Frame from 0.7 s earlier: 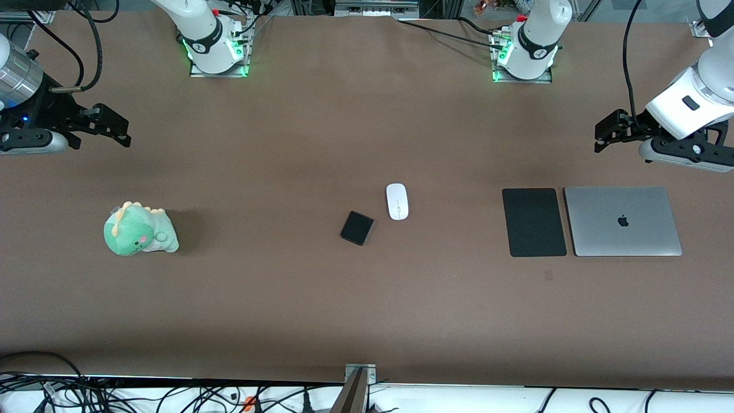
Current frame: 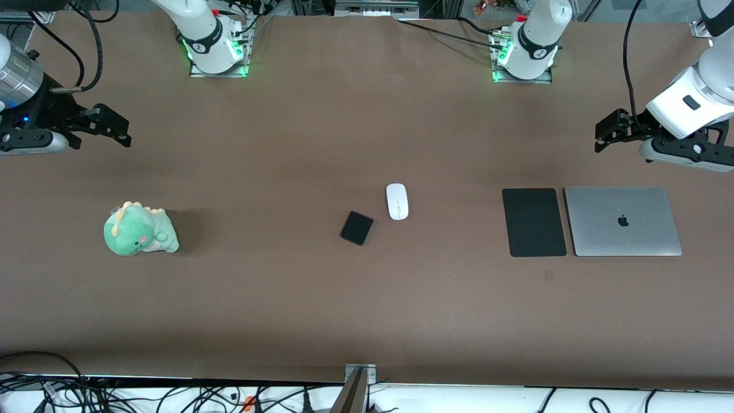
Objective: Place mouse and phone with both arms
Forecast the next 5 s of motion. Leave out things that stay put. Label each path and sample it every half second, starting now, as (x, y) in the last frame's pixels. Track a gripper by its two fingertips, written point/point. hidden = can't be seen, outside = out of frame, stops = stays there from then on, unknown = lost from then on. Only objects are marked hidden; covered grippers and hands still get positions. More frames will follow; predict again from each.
white computer mouse: (397, 201) (397, 201) (397, 201) (397, 201) (397, 201) hidden hidden hidden (544, 218) stops
robot's left gripper: (598, 148)/(644, 157) (595, 149)/(641, 157) (589, 137)/(633, 146) (508, 171)/(545, 180) (416, 195)/(448, 200) (380, 201)/(410, 201) (379, 201)/(407, 201) (415, 209)/(435, 208) (511, 220)/(534, 223) (547, 232)/(567, 236) (539, 226)/(557, 231)
robot's right gripper: (82, 145)/(127, 144) (82, 145)/(127, 144) (82, 145)/(128, 144) (83, 145)/(128, 144) (83, 146)/(129, 144) (83, 146)/(129, 145) (83, 146)/(129, 145) (86, 146)/(131, 144) (125, 162)/(167, 160) (203, 196)/(240, 200) (284, 216)/(314, 226)

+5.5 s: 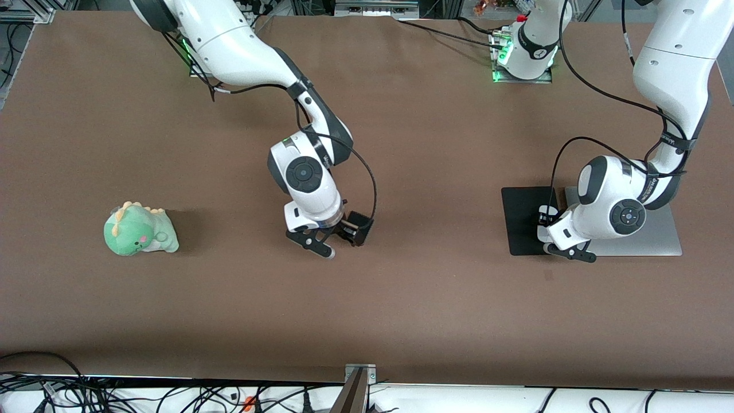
black square folded phone: (357, 227) (357, 227) (357, 227) (356, 228) (346, 233) (291, 242) (257, 245) (238, 247) (219, 248) stops
robot's left gripper: (534, 222)/(559, 227) (535, 221)/(567, 230) (565, 199)/(606, 211) (608, 181)/(657, 190) (616, 173)/(665, 176) (616, 164)/(666, 168) stops
robot's right gripper: (325, 230)/(352, 244) (337, 225)/(360, 241) (346, 223)/(368, 239) (347, 224)/(367, 238) (335, 227)/(356, 240) (278, 236)/(303, 244) (217, 246)/(243, 250) (211, 247)/(236, 249) (204, 247)/(229, 249) (195, 250)/(225, 253) (164, 243)/(199, 246)

